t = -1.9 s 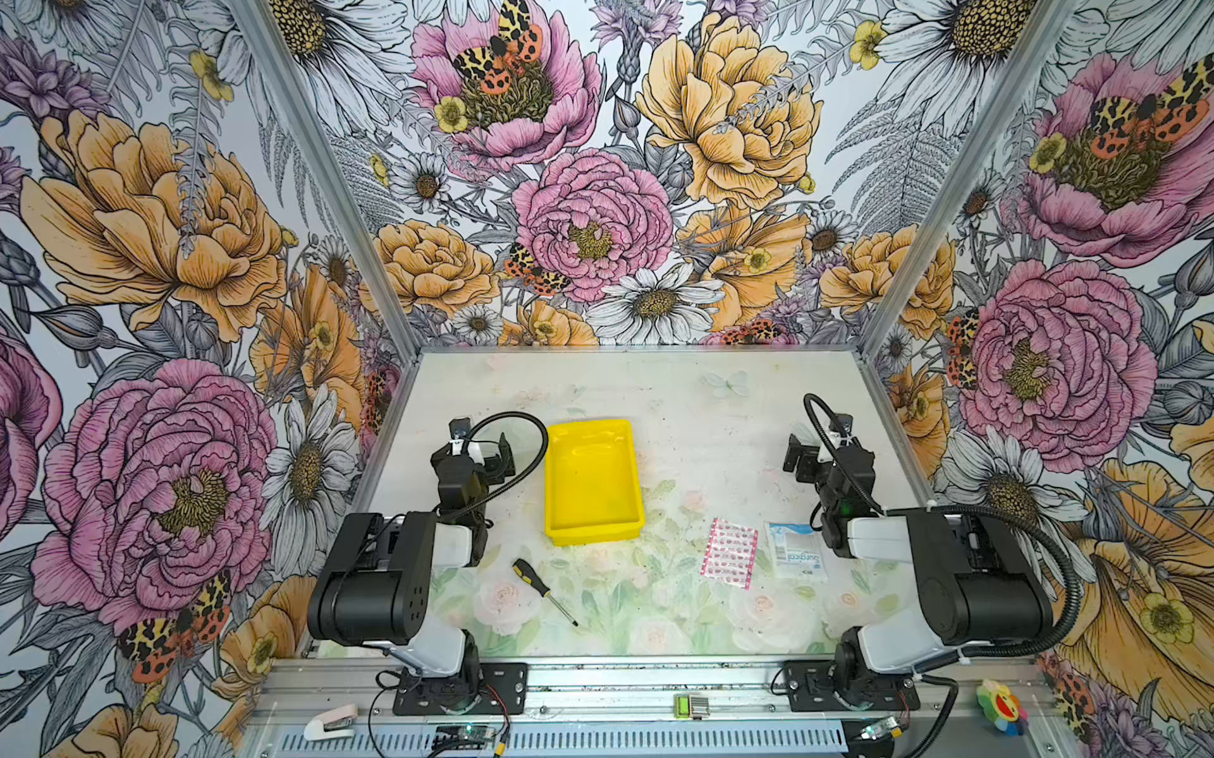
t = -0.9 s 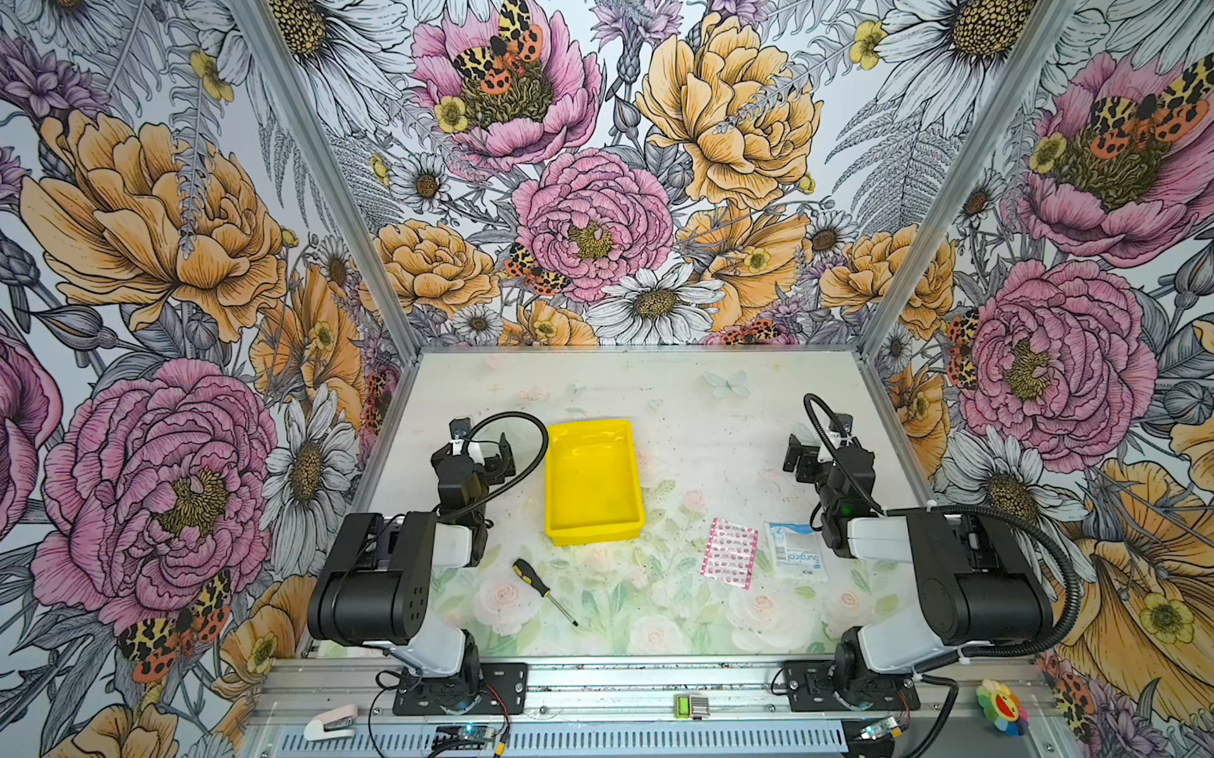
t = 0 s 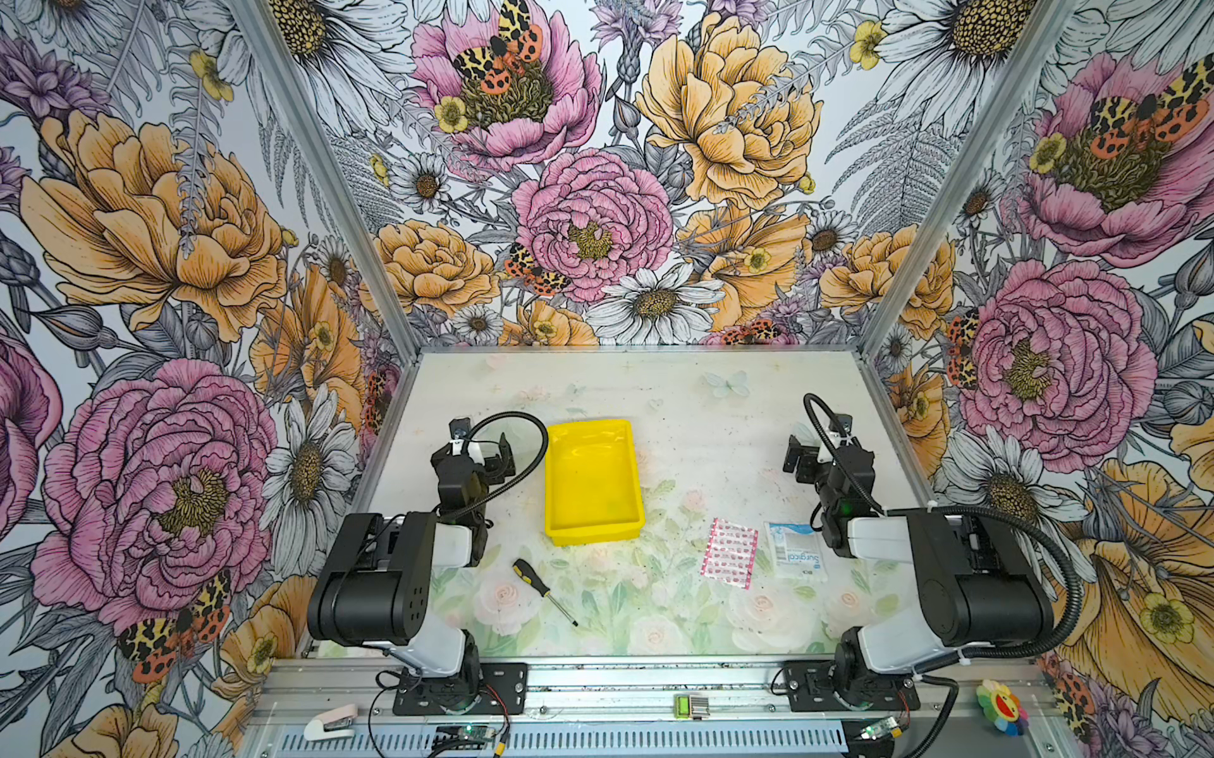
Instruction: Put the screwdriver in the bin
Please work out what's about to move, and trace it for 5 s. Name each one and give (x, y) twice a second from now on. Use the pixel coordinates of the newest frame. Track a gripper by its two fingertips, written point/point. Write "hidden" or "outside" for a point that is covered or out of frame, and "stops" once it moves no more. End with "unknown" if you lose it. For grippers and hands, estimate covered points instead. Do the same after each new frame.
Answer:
robot's left gripper: (457, 442)/(504, 436) (441, 431)/(491, 421) (433, 439)/(483, 418) (483, 495)/(532, 474) (492, 533)/(536, 503) (486, 579)/(525, 542) (498, 587)/(530, 556) (507, 591)/(532, 567) (517, 581)/(530, 568) (516, 577)/(529, 564) (511, 575)/(520, 566)
robot's right gripper: (792, 437)/(840, 443) (800, 426)/(851, 432) (787, 425)/(840, 432) (718, 435)/(765, 422) (665, 473)/(699, 440) (638, 527)/(655, 478) (627, 541)/(641, 489) (630, 542)/(643, 490) (635, 541)/(649, 488) stops

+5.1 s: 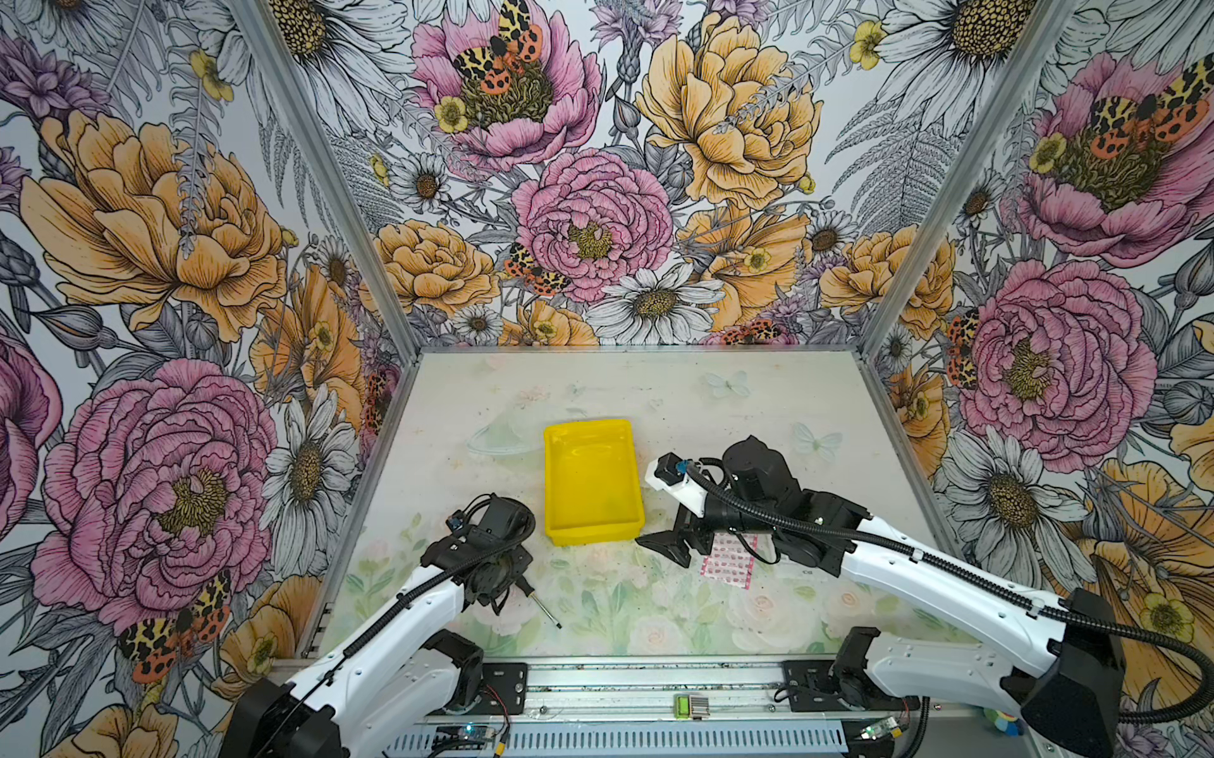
black and yellow screwdriver: (529, 589) (520, 521) (555, 461) (587, 451) (596, 473) (601, 485) stops
robot's left gripper: (504, 572)/(513, 563) (497, 494)/(508, 487) (544, 421)/(556, 418) (578, 422)/(589, 421) (592, 445)/(602, 444) (595, 460)/(605, 459) (596, 463)/(606, 462) (597, 463)/(606, 462) (594, 465)/(616, 463) (593, 441)/(627, 437) (565, 442)/(615, 436)
robot's right gripper: (638, 539)/(655, 486) (631, 510)/(655, 461) (639, 494)/(666, 450) (646, 489)/(675, 448) (648, 489)/(677, 449) (649, 490)/(678, 450) (649, 491)/(678, 450) (650, 489)/(680, 449) (654, 486)/(686, 446) (666, 488)/(700, 449) (689, 481)/(730, 450)

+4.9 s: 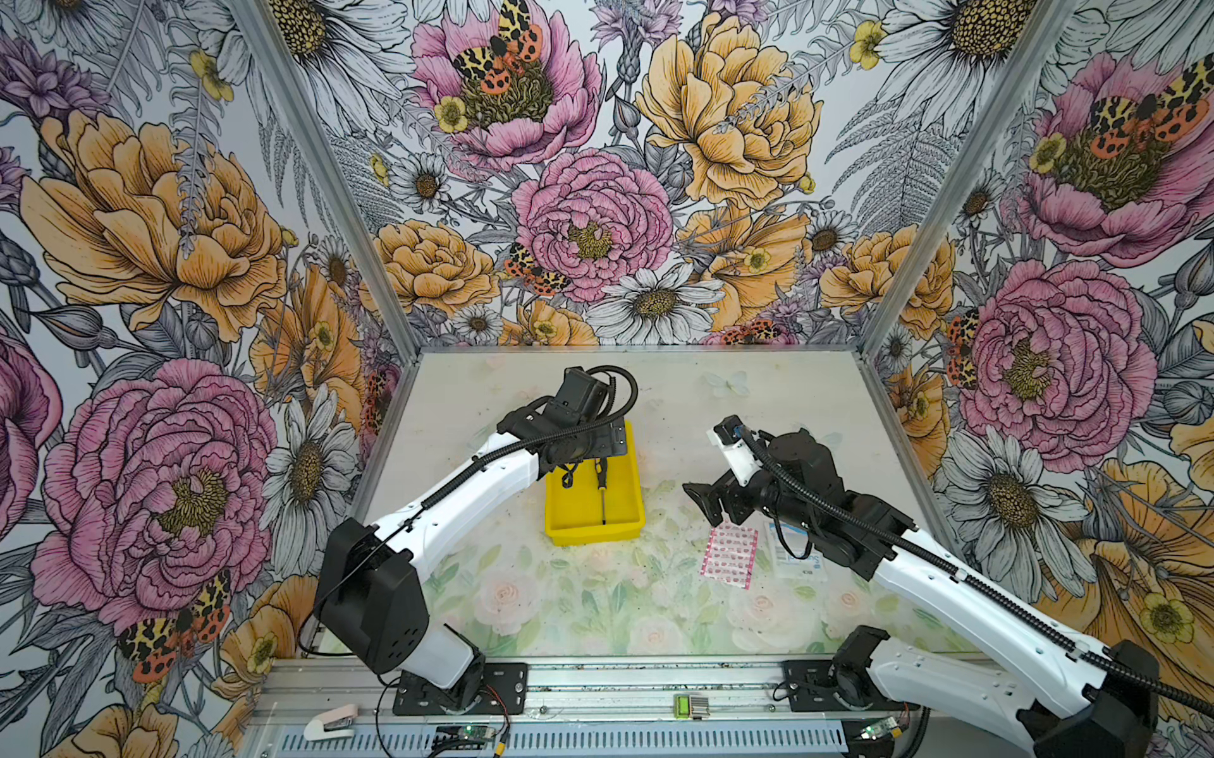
robot's left gripper: (570, 440)/(620, 435) (528, 450)/(579, 447) (489, 470)/(540, 463) (441, 492)/(494, 478) (426, 496)/(478, 479) (432, 476)/(482, 463) (435, 456)/(483, 442) (452, 448)/(499, 440) stops
robot's right gripper: (685, 486)/(725, 452) (698, 472)/(744, 448) (742, 468)/(795, 460) (800, 476)/(857, 482) (814, 475)/(868, 485) (804, 464)/(856, 473) (804, 437)/(854, 446) stops

